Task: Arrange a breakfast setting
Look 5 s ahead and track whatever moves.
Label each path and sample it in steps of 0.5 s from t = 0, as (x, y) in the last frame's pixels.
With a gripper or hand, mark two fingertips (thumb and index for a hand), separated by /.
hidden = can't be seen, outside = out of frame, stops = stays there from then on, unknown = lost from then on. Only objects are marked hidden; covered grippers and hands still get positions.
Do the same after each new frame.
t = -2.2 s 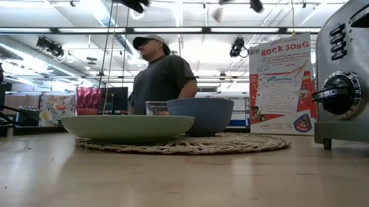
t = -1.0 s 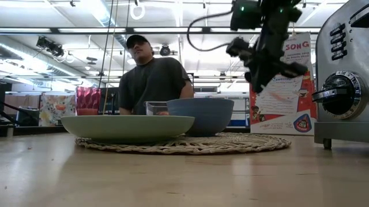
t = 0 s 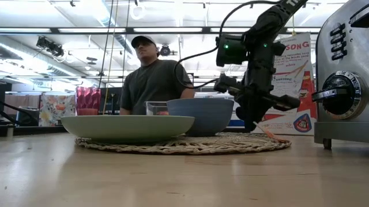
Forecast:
spoon with orange handle: (258, 126) (256, 127) (255, 130) (254, 135) stops
clear glass container: (167, 116) (167, 116) (167, 116) (167, 116) (167, 116) (167, 116) (167, 116) (167, 116) (167, 116) (156, 116) (151, 116)
hand on the right: outside outside outside outside outside outside outside outside outside (168, 88)/(161, 93) (168, 78)/(164, 83)
robot's left gripper: outside outside outside outside outside (151, 25)/(159, 14) (161, 80)/(170, 76) (156, 105)/(164, 103) (154, 109)/(160, 107) (145, 114)/(150, 114) (142, 120)/(148, 121)
robot's right gripper: (250, 131)/(252, 132) (247, 132)/(249, 133) (246, 132)/(251, 134) (242, 121)/(249, 123) (241, 69)/(246, 73) outside outside (228, 3)/(230, 10) (227, 9)/(230, 14) (228, 12)/(232, 17) (229, 13)/(232, 18)

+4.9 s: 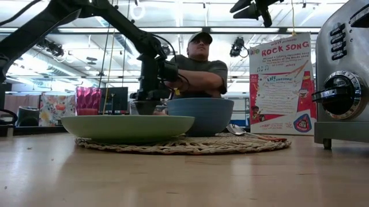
red and yellow apple: (158, 121) (159, 121) (161, 121) (161, 108) (166, 77) (145, 85) (141, 110) (141, 115) stops
hand on the right: (168, 76)/(164, 82) (168, 83)/(163, 86) (169, 84)/(164, 88) (168, 84)/(162, 89) (168, 84)/(162, 91) (169, 81)/(164, 87) (172, 69)/(167, 75) (172, 66)/(168, 72) stops
robot's left gripper: (142, 119)/(147, 120) (145, 120)/(149, 121) (146, 121)/(147, 121) (150, 100)/(151, 100) (153, 63)/(153, 63) (133, 63)/(134, 63) (129, 100)/(130, 100) (128, 100)/(130, 100) (129, 97)/(131, 96) (130, 98)/(135, 96) (112, 75)/(119, 73)
robot's right gripper: (229, 13)/(232, 18) (228, 10)/(231, 16) outside/(231, 6) (233, 2)/(235, 7) (234, 9)/(236, 14) (240, 7)/(240, 13) (242, 2)/(242, 9) (242, 2)/(242, 9) (242, 3)/(242, 10) (243, 4)/(243, 11) (247, 10)/(247, 16)

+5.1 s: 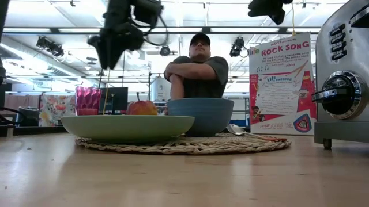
pink translucent cup: (88, 109) (88, 109) (87, 109) (84, 99) (107, 70) (131, 45) (143, 34) (155, 27) (161, 24) (165, 22) (167, 19)
hand on the left: outside outside outside outside (169, 51)/(167, 45) (176, 52)/(175, 47) outside outside (154, 56)/(150, 53) (166, 52)/(163, 48) (133, 78)/(129, 79)
hand on the right: (170, 65)/(165, 71) (170, 68)/(165, 74) (173, 71)/(167, 76) (174, 73)/(168, 78) (174, 74)/(168, 79) (175, 73)/(170, 78) (174, 75)/(169, 79) (171, 79)/(165, 83) (172, 77)/(167, 81) (172, 77)/(167, 81) (157, 80)/(152, 85)
robot's left gripper: (103, 70)/(110, 69) (97, 75)/(105, 76) (92, 94)/(99, 96) (91, 94)/(92, 94) (114, 58)/(114, 58) (133, 26)/(133, 26) (142, 7)/(142, 6) (145, 4)/(145, 4) (150, 2)/(149, 1) outside (154, 0)/outside
robot's right gripper: (247, 9)/(247, 16) (246, 8)/(247, 15) (239, 10)/(240, 21) outside/(234, 9) (231, 7)/(234, 20) (192, 22)/(194, 36) (161, 27)/(161, 41) (162, 29)/(158, 45) (165, 34)/(160, 51) (160, 32)/(158, 47) (159, 35)/(159, 47)

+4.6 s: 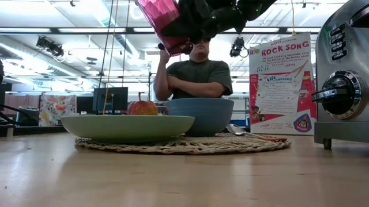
pink translucent cup: (166, 21) (167, 18) (197, 29) (223, 33) (231, 16) (227, 5) (225, 10) (223, 15) (221, 20) (219, 64) (223, 79)
hand on the left: (169, 51)/(166, 47) (125, 85)/(119, 87) (114, 90)/(106, 94) (160, 55)/(157, 53) (149, 71)/(145, 71) (146, 81)/(142, 82) (130, 81)/(126, 82) (115, 81)/(111, 82) (99, 81)/(95, 82) (122, 79)/(119, 78) (153, 75)/(151, 73)
hand on the right: (172, 77)/(167, 81) (153, 81)/(148, 86) (153, 80)/(147, 85) (164, 81)/(160, 85) (156, 91)/(153, 95) outside outside outside outside outside outside
robot's left gripper: outside outside outside outside (185, 5)/outside outside outside outside (182, 9)/(185, 2) (176, 27)/(180, 19) (164, 19)/(166, 11)
robot's right gripper: (159, 33)/(158, 47) (160, 32)/(160, 45) (191, 46)/(194, 54) (215, 52)/(221, 59) (216, 25)/(220, 38) (215, 13)/(217, 28) (210, 16)/(211, 29) (204, 20)/(206, 35) (207, 31)/(213, 42) (208, 80)/(220, 84) (211, 96)/(227, 98)

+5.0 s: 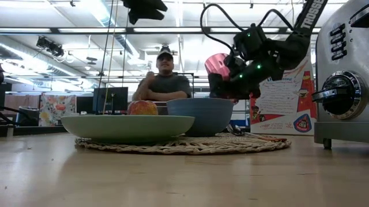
pink translucent cup: (223, 79) (229, 82) (225, 71) (221, 61) (219, 43) (220, 18) (222, 7) (219, 8) (210, 9) (202, 19) (196, 29)
hand on the left: (153, 75)/(151, 73) (154, 74)/(152, 71) (158, 69)/(156, 66) (163, 64)/(160, 61) (173, 61)/(171, 58) (169, 62)/(166, 59) (158, 66)/(156, 64) (159, 70)/(157, 68) (176, 72)/(175, 69) (176, 79)/(174, 76) (173, 87)/(171, 85)
robot's left gripper: (164, 19)/(166, 11) (164, 44)/(166, 37) (176, 66)/(177, 59) (195, 70)/(195, 63) (204, 48)/(203, 34) (205, 34)/(202, 16) (189, 2)/outside outside outside (186, 6)/(185, 5) (177, 17)/(177, 16)
robot's right gripper: (211, 96)/(227, 98) (218, 99)/(233, 101) (212, 101)/(225, 104) (209, 89)/(217, 96) (204, 51)/(208, 63) (203, 26)/(204, 43) (216, 11)/(215, 30) outside/(217, 24) outside/(205, 29) (210, 9)/(203, 40) (210, 34)/(202, 57)

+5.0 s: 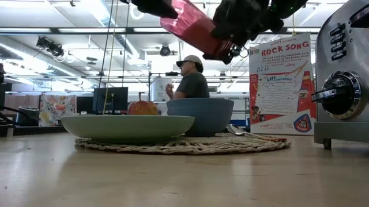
pink translucent cup: (196, 29) (180, 46) (169, 56) (167, 56) (168, 55) (169, 51) (173, 48) (186, 56) (210, 71) (224, 92) (225, 103)
hand on the left: (173, 87)/(171, 85) (167, 90)/(164, 87) (148, 83)/(145, 82) outside outside outside outside outside outside outside outside
robot's left gripper: (177, 17)/(177, 16) (163, 34)/(163, 34) (154, 44)/(153, 44) (153, 44)/(152, 44) (153, 44)/(153, 44) (157, 38)/(156, 38) (156, 34)/(155, 35) (147, 32)/(142, 30) (129, 21)/(130, 14) (137, 13)/(139, 4) (136, 14)/(137, 6)
robot's right gripper: (210, 34)/(202, 57) (204, 55)/(199, 67) (184, 56)/(181, 67) (175, 67)/(170, 78) (172, 64)/(169, 77) (169, 56)/(167, 69) (168, 54)/(166, 66) (180, 66)/(180, 77) (206, 81)/(216, 87) (213, 103)/(230, 105) (215, 113)/(234, 115)

